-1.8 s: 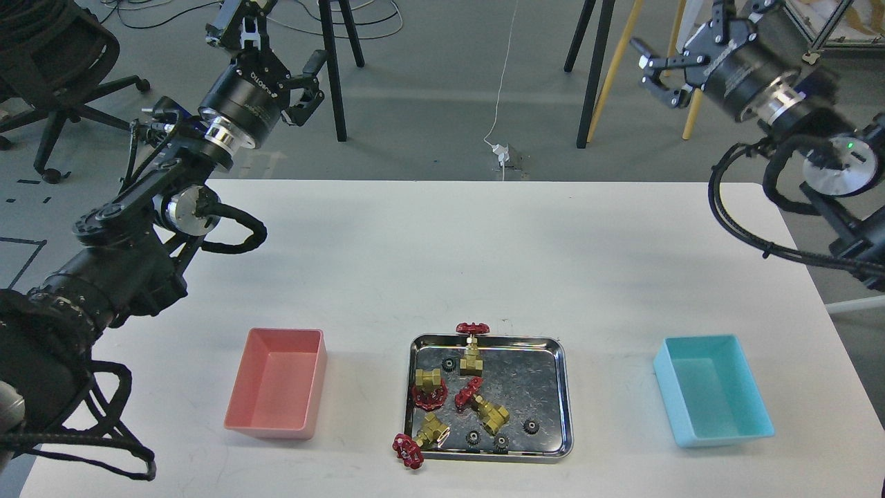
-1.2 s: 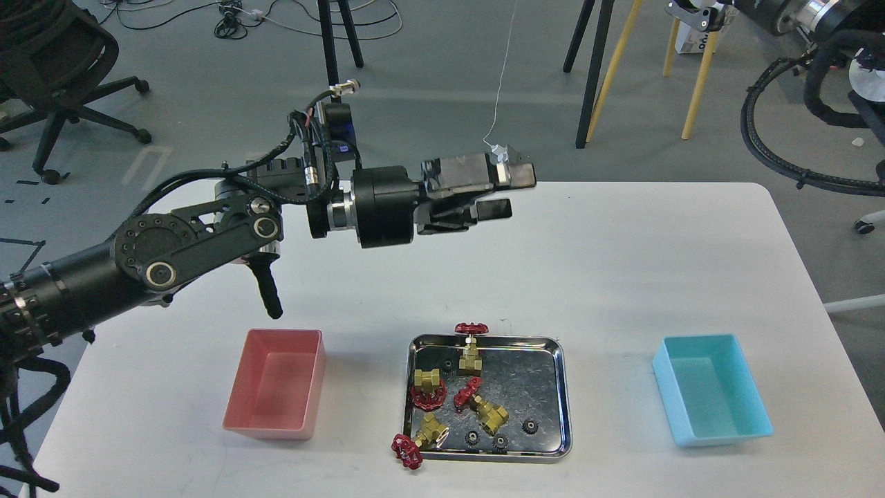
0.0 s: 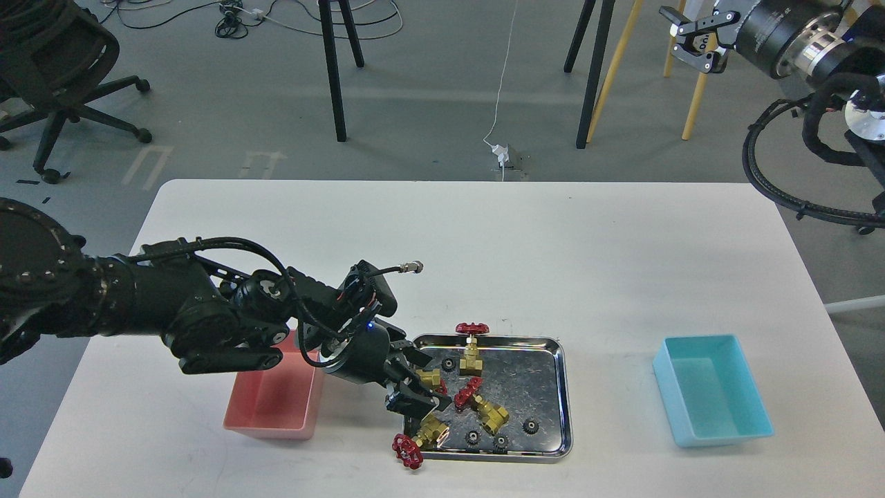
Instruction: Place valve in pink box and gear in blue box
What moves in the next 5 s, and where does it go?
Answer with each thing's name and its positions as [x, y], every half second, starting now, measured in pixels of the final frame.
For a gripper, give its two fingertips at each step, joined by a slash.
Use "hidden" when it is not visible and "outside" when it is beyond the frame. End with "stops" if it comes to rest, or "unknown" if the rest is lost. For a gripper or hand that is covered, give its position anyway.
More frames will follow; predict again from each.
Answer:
brass valve with red handwheel: [429, 389] [430, 390] [430, 362] [378, 332] [275, 342] [276, 367] [279, 370] [288, 375] [292, 380] stops
robot's left gripper: [442, 400]/[425, 367] [434, 390]/[426, 373] [432, 367]/[429, 362] [382, 307]/[378, 302] [267, 343]/[264, 337] [271, 362]/[268, 356] [274, 368]/[271, 362] [283, 373]/[277, 360] [291, 373]/[277, 348] [309, 284]/[283, 261] [380, 56]/[375, 102]
robot's right gripper: outside/[660, 4] outside/[660, 12] outside/[661, 12] outside outside outside outside outside/[671, 1] outside/[673, 0] outside/[692, 2] [722, 17]/[708, 87]

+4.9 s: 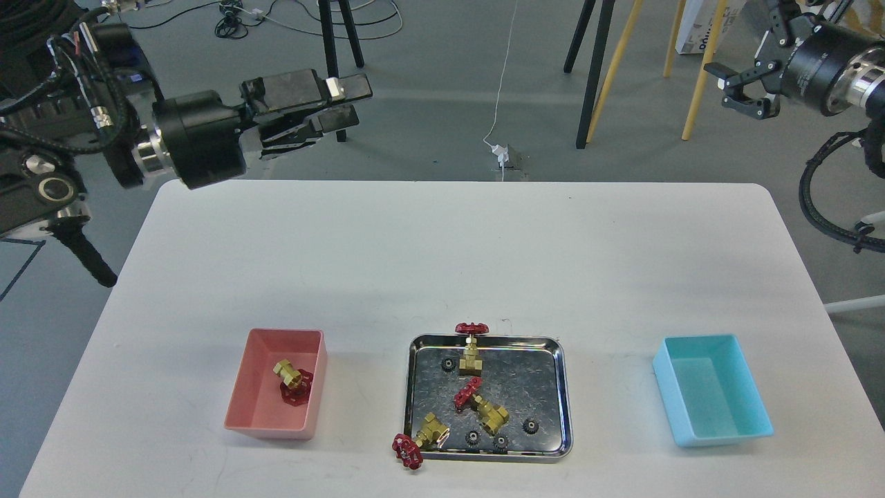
small black gear: [531, 426] [531, 426] [531, 426] [531, 426] [531, 426] [531, 426] hidden hidden hidden hidden [586, 371]
robot's left gripper: [369, 80]/[358, 116] outside/[453, 63] [500, 55]/[506, 114] [507, 58]/[515, 120] [498, 56]/[509, 118] stops
robot's right gripper: outside/[707, 68] [632, 200]/[678, 219] [575, 342]/[617, 311] [541, 413]/[568, 363] [535, 429]/[548, 391] [523, 432]/[534, 396] [529, 444]/[539, 410] [526, 439]/[535, 407] [529, 438]/[536, 413] [532, 423]/[532, 423] [551, 327]/[551, 327]

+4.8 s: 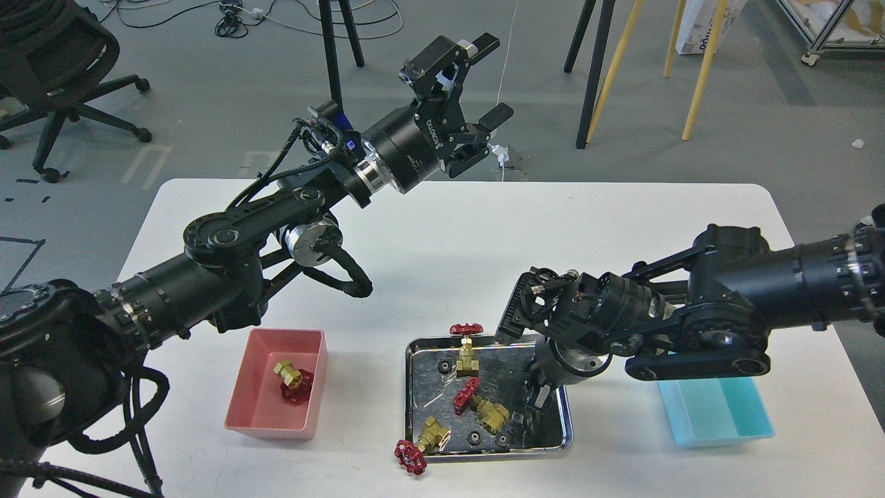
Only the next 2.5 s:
small black gear: [532, 391] [706, 324] [749, 391] [710, 415] stops
robot's left gripper: [493, 58]/[506, 121] [494, 59]/[506, 122] [494, 59]/[506, 121] [490, 57]/[503, 120] outside/[348, 10] unknown
robot's right gripper: [527, 377]/[527, 377] [716, 323]/[717, 323] [735, 394]/[758, 381] [700, 350]/[752, 323] outside/[651, 43] unknown

